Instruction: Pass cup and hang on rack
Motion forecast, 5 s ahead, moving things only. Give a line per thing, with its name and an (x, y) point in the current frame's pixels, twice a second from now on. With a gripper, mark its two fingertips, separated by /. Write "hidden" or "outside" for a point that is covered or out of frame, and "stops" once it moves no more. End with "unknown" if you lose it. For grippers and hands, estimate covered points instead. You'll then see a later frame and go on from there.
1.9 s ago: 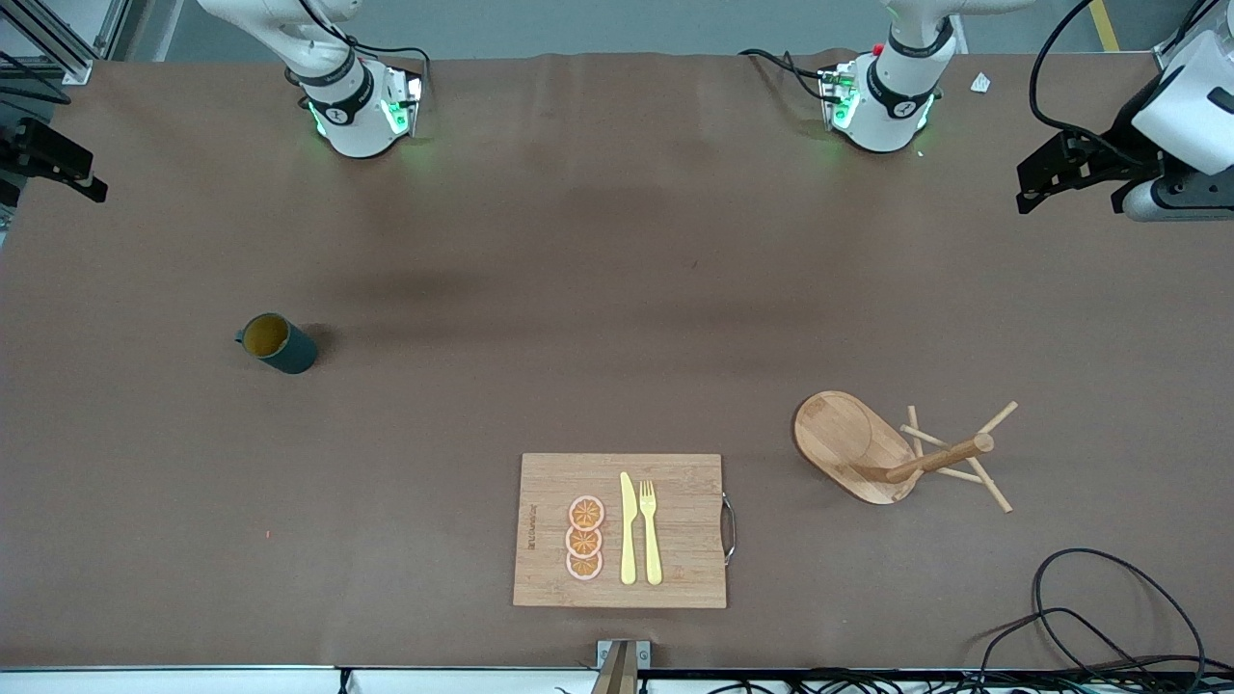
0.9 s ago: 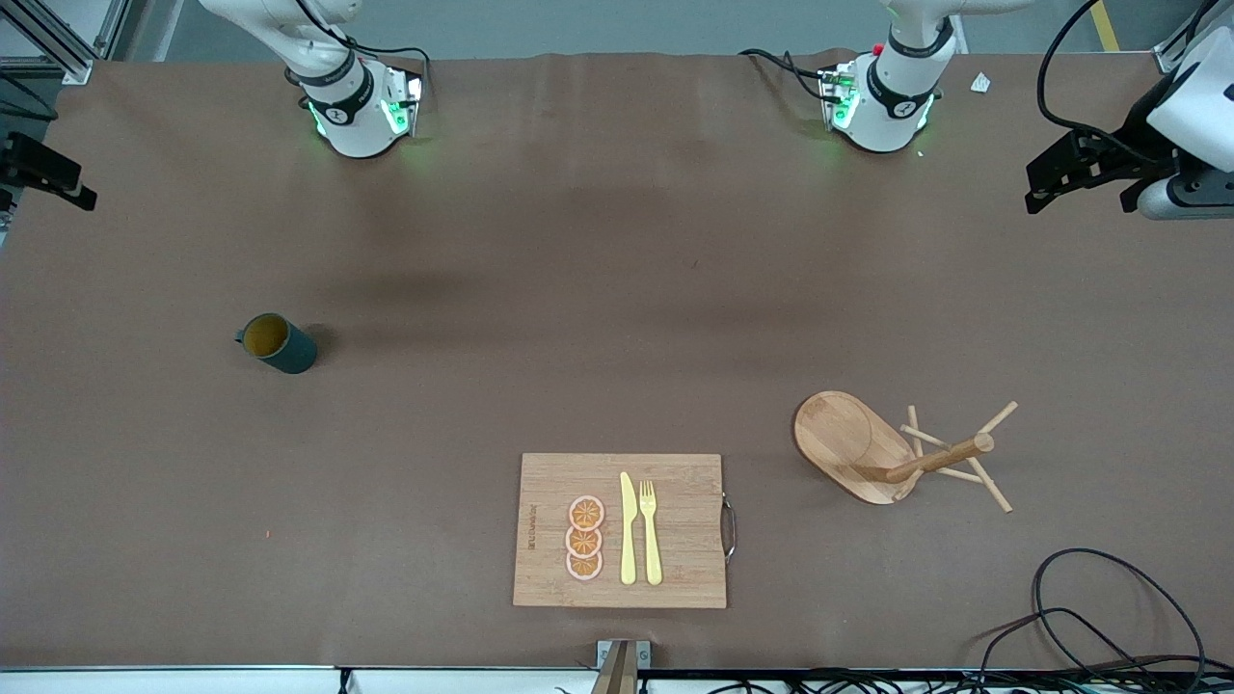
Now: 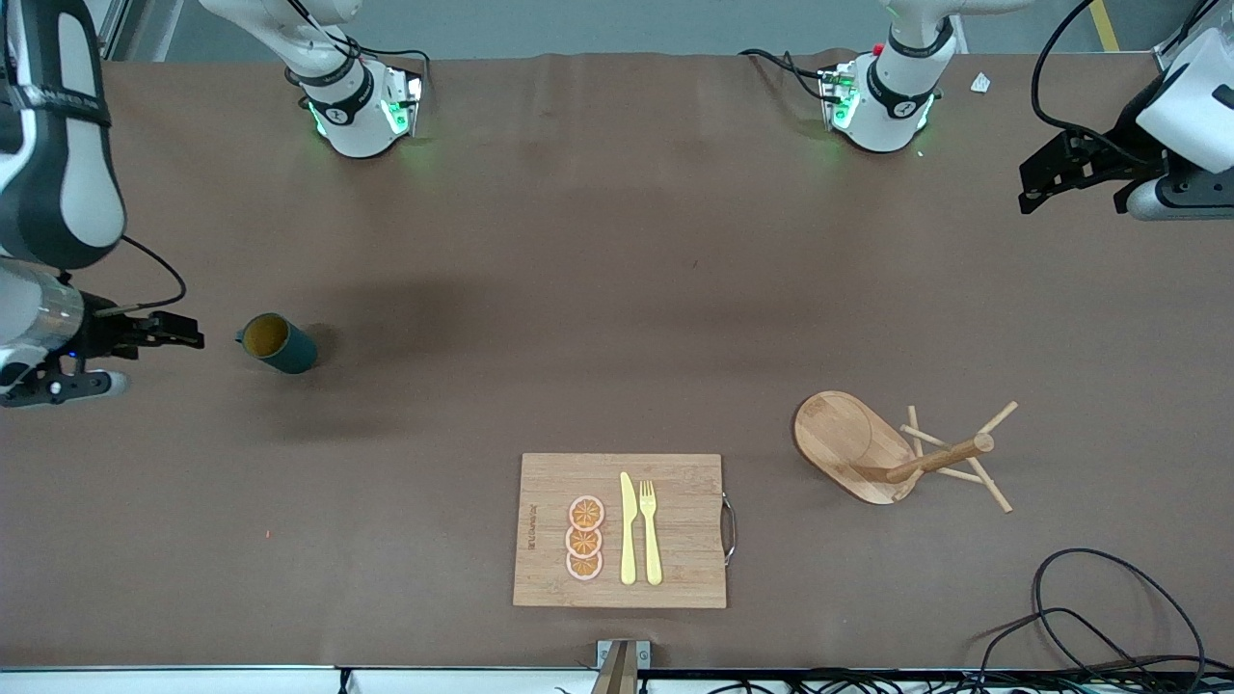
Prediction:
dark teal mug: (280, 343) (280, 343) (280, 343) (282, 342) (313, 334) (401, 323) (509, 318) (591, 319) (632, 324) (640, 323) (648, 322)
robot's left gripper: (1025, 208)/(1112, 207) (1023, 209)/(1110, 208) (1017, 208)/(1104, 208) (1011, 207)/(1098, 208) (1007, 207)/(1093, 208) (1002, 209)/(1089, 211) (974, 229)/(1058, 232) (869, 275)/(946, 274) (822, 298)/(893, 289) (782, 315)/(849, 299) (759, 333)/(822, 311)
robot's right gripper: (137, 352)/(198, 342) (192, 363)/(244, 343) (227, 362)/(268, 343) (251, 356)/(261, 350) (273, 345)/(276, 344) (380, 326)/(382, 325) (490, 312)/(492, 312) (575, 321)/(578, 321) (614, 324)/(616, 324) (631, 318)/(633, 318) (621, 327)/(642, 325)

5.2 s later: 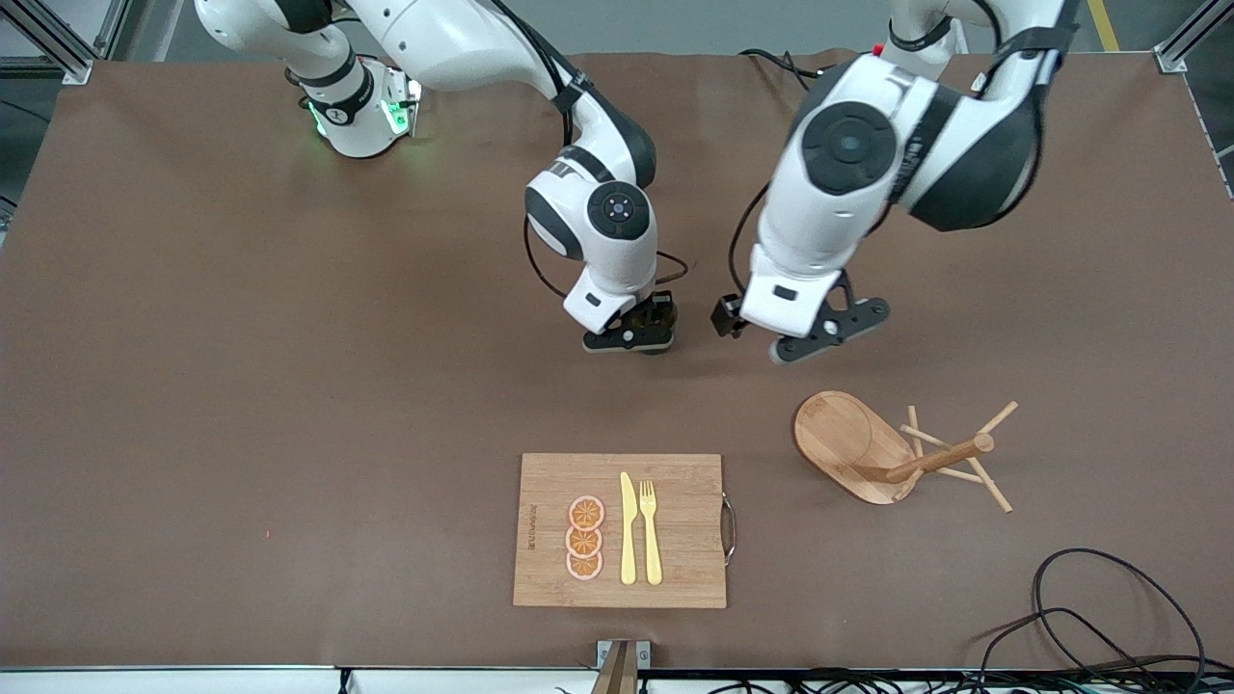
dark teal mug: (652, 322) (652, 322) (652, 322) (652, 322) (652, 322) (652, 322) (653, 327) (659, 337) (708, 351) (762, 377) (805, 395)
robot's left gripper: (736, 331)/(797, 305) (691, 319)/(748, 290) (611, 325)/(656, 290) (589, 319)/(623, 283) (608, 320)/(633, 291) (621, 318)/(639, 296) (626, 313)/(632, 304) (627, 321)/(635, 312) (683, 328)/(693, 318) (749, 361)/(755, 348) (821, 391)/(823, 376)
robot's right gripper: (608, 327)/(646, 324) (493, 331)/(553, 323) (298, 344)/(363, 346) (204, 329)/(273, 333) (110, 318)/(179, 322) (99, 304)/(170, 309) (63, 288)/(139, 293) (72, 302)/(147, 307) (81, 276)/(155, 285) (66, 240)/(140, 251) (46, 221)/(123, 232)

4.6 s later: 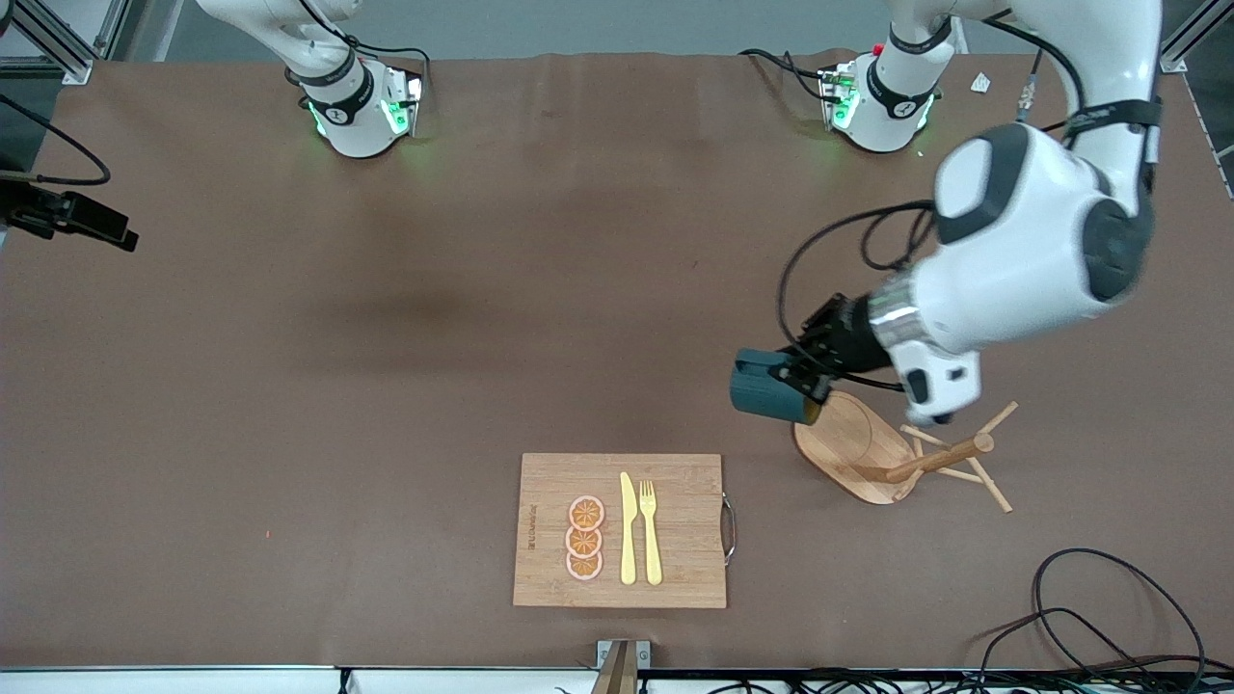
dark teal mug: (777, 387) (815, 398) (850, 409) (874, 422) (889, 427) (902, 428) stops
robot's left gripper: (772, 373)/(776, 359) (825, 391)/(828, 376) (868, 402)/(870, 387) (892, 415)/(893, 400) (910, 423)/(910, 408) (929, 423)/(929, 409) (929, 425)/(929, 411) (927, 428)/(927, 413) (934, 429)/(933, 414) (938, 443)/(936, 402) (957, 439)/(955, 373)
robot's right gripper: (56, 232)/(132, 243) (49, 221)/(126, 232) (47, 215)/(125, 225) (38, 202)/(118, 212) (40, 201)/(120, 210) (38, 201)/(119, 206) stops

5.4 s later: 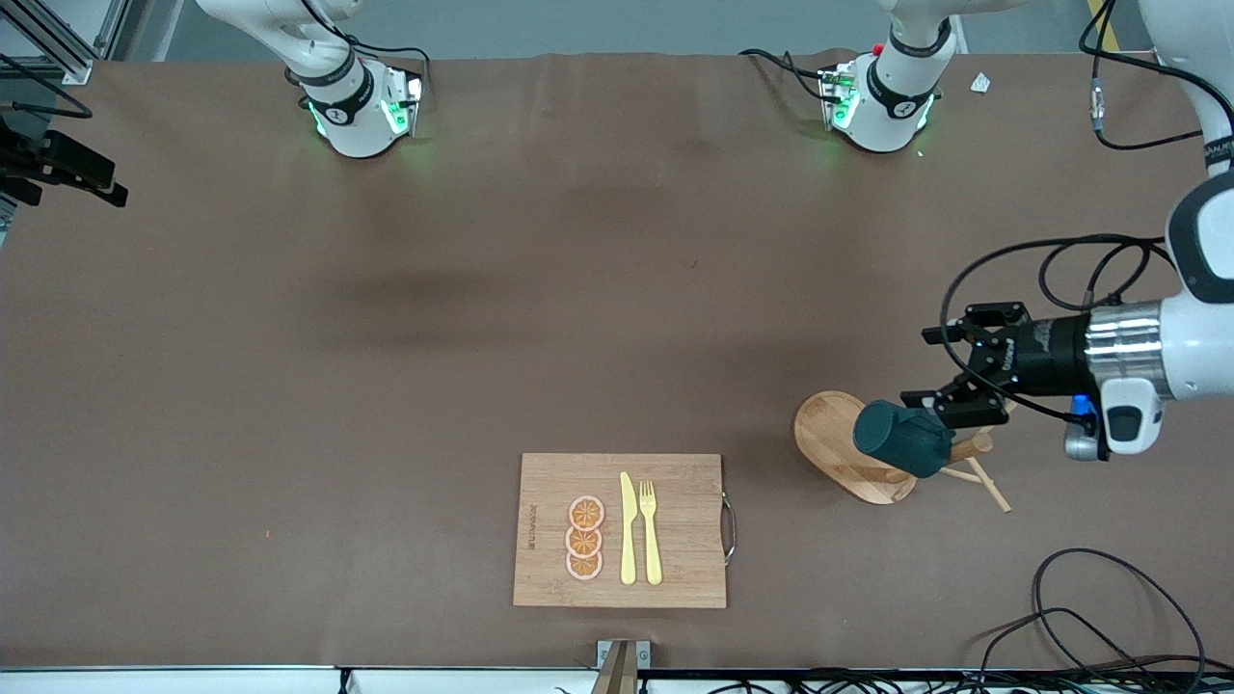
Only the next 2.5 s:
robot's left gripper: (905, 398)/(923, 340) (930, 342)/(988, 311) (1027, 291)/(1115, 287) (1043, 210)/(1135, 211) (1032, 193)/(1120, 194) (1032, 181)/(1120, 182)

